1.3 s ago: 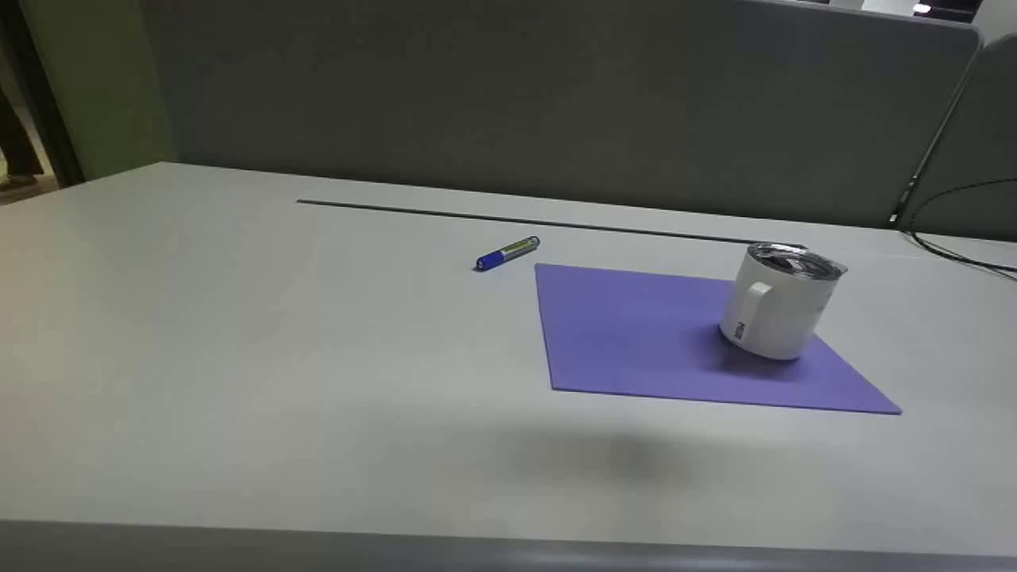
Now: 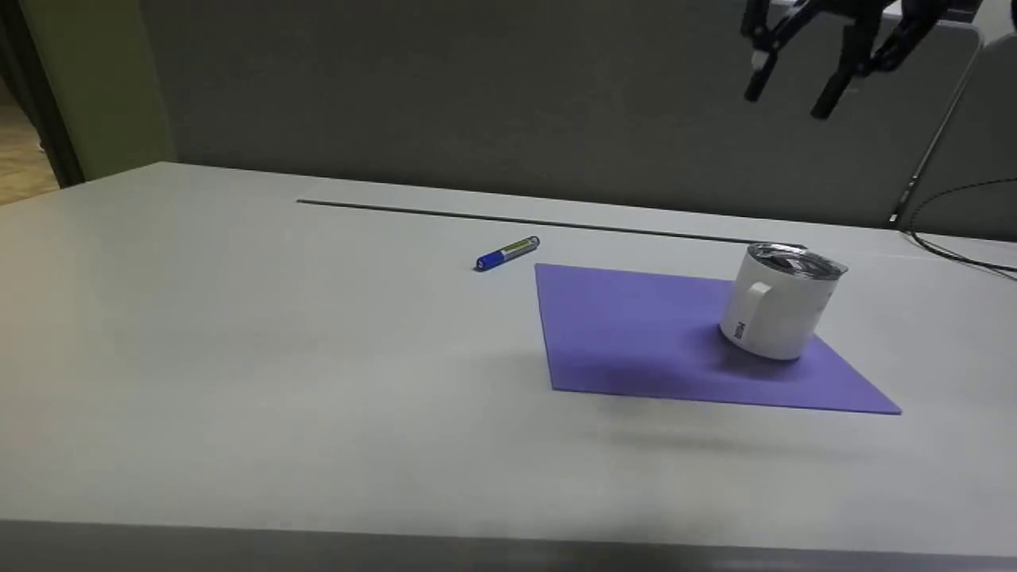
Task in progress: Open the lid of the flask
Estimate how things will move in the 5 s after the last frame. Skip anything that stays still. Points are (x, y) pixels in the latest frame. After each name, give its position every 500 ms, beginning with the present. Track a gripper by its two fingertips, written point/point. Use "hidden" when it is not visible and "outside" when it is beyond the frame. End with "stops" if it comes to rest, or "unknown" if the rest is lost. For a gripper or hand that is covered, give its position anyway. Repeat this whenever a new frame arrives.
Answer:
black robot gripper: (752, 98)/(818, 116) (751, 196)/(766, 201) (766, 232)/(775, 235) (785, 245)/(794, 248) (780, 250)/(788, 253) (775, 255)/(783, 259) (774, 260)/(782, 263) (785, 263)/(794, 266) (798, 262)/(807, 265) (804, 213)/(814, 217) (822, 162)/(871, 171)

